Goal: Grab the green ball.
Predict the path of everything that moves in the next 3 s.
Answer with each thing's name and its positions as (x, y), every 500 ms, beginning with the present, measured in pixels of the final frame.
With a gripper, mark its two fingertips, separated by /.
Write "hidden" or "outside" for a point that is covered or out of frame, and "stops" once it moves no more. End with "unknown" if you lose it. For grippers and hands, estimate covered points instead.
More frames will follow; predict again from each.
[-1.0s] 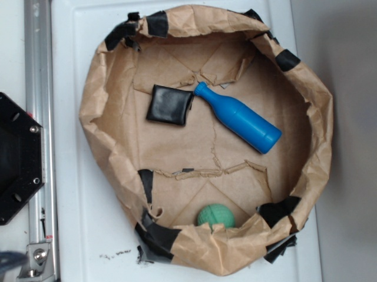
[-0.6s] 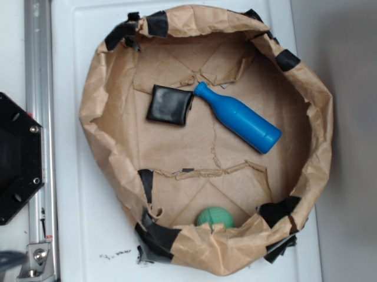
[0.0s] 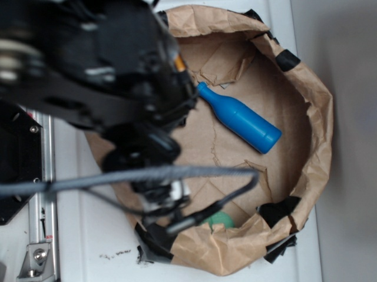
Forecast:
green ball: (215, 225) (215, 225) (215, 225) (215, 226) (218, 227) (214, 198) (208, 150)
black robot gripper: (137, 157)/(176, 195) (154, 161)/(197, 201) (156, 174)/(205, 209) (173, 195)/(228, 224) (191, 214)/(240, 232) (194, 189)/(237, 208) (188, 137)/(230, 164)

